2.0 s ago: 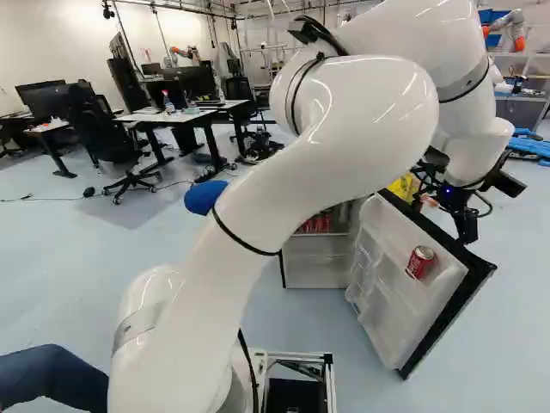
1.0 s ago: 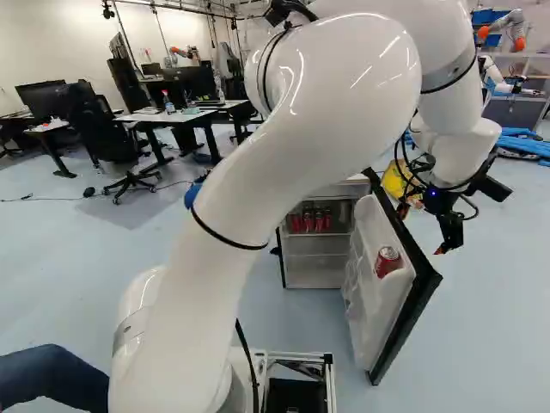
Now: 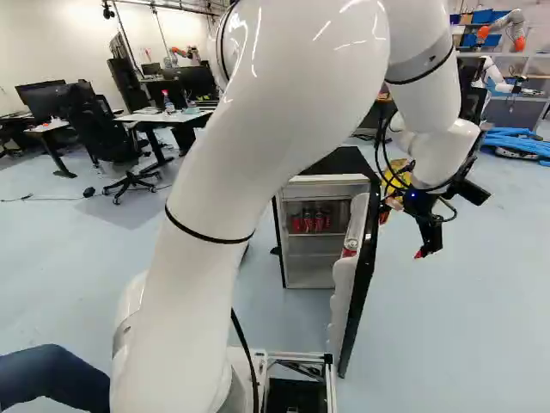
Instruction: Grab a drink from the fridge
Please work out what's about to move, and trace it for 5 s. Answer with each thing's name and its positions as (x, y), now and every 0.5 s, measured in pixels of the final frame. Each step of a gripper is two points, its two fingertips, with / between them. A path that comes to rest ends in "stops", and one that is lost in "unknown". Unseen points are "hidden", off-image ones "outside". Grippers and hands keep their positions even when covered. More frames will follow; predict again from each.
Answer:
black mini fridge door: (357, 274) (344, 270) (337, 267) (332, 263) (328, 260) (325, 255) (324, 251) (323, 247) (323, 243) (323, 240) (323, 238)
red soda can: (351, 255) (336, 248) (327, 244) hidden hidden hidden hidden hidden hidden hidden hidden
black gripper with orange tips: (382, 224)/(414, 258) (371, 225)/(402, 258) (358, 225)/(388, 257) (345, 224)/(376, 255) (333, 222)/(364, 250) (322, 219)/(352, 245) (315, 215)/(345, 238) (308, 211)/(338, 232) (302, 208)/(332, 226) (300, 204)/(330, 221) (300, 202)/(330, 218)

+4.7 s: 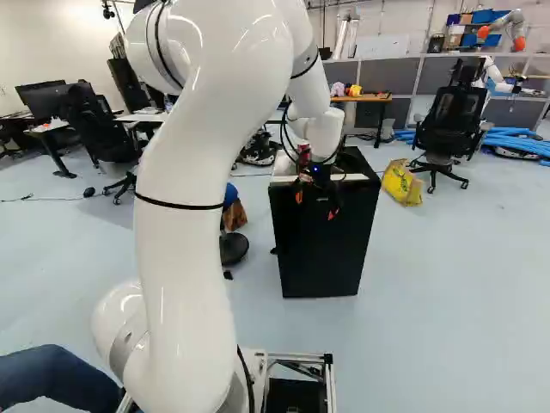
black gripper with orange tips: (299, 203)/(329, 219) (300, 202)/(330, 218) (301, 200)/(331, 216) (304, 199)/(334, 214) (303, 200)/(333, 217) (304, 204)/(335, 222) (305, 206)/(337, 224) (308, 196)/(340, 212) (307, 183)/(341, 194) (304, 171)/(338, 178) (297, 161)/(332, 163)

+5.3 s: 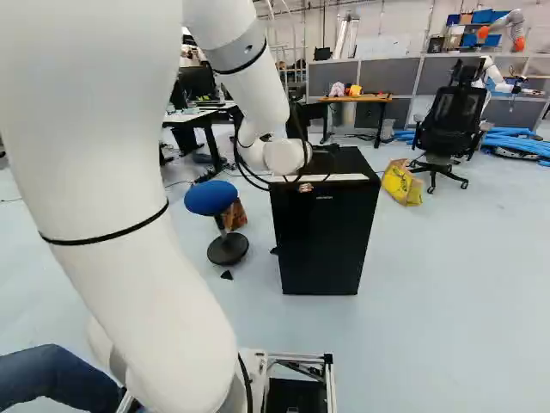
black gripper with orange tips: (295, 158)/(329, 160) (292, 159)/(325, 160) (290, 160)/(322, 161) (290, 158)/(321, 159) (289, 157)/(319, 157) (288, 155)/(317, 155) (288, 154)/(316, 155) (288, 155)/(315, 156) (290, 156)/(313, 157) (297, 156)/(311, 157) (297, 151)/(311, 152)

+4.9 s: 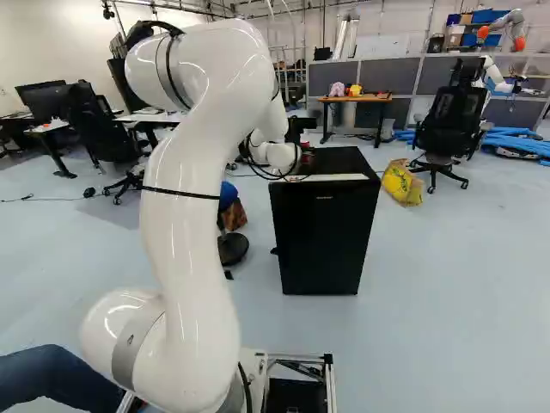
red soda can: (303, 151) (303, 143) (303, 140) (301, 141) (295, 143) (285, 150) (273, 158) (263, 172) (253, 187) (248, 194) (247, 197)
black gripper with orange tips: (297, 153)/(311, 154) (297, 145)/(311, 145) (297, 142)/(311, 143) (294, 143)/(308, 144) (287, 145)/(303, 145) (277, 151)/(293, 151) (265, 159)/(282, 160) (254, 172)/(272, 173) (243, 187)/(262, 188) (239, 194)/(259, 195) (237, 197)/(257, 198)

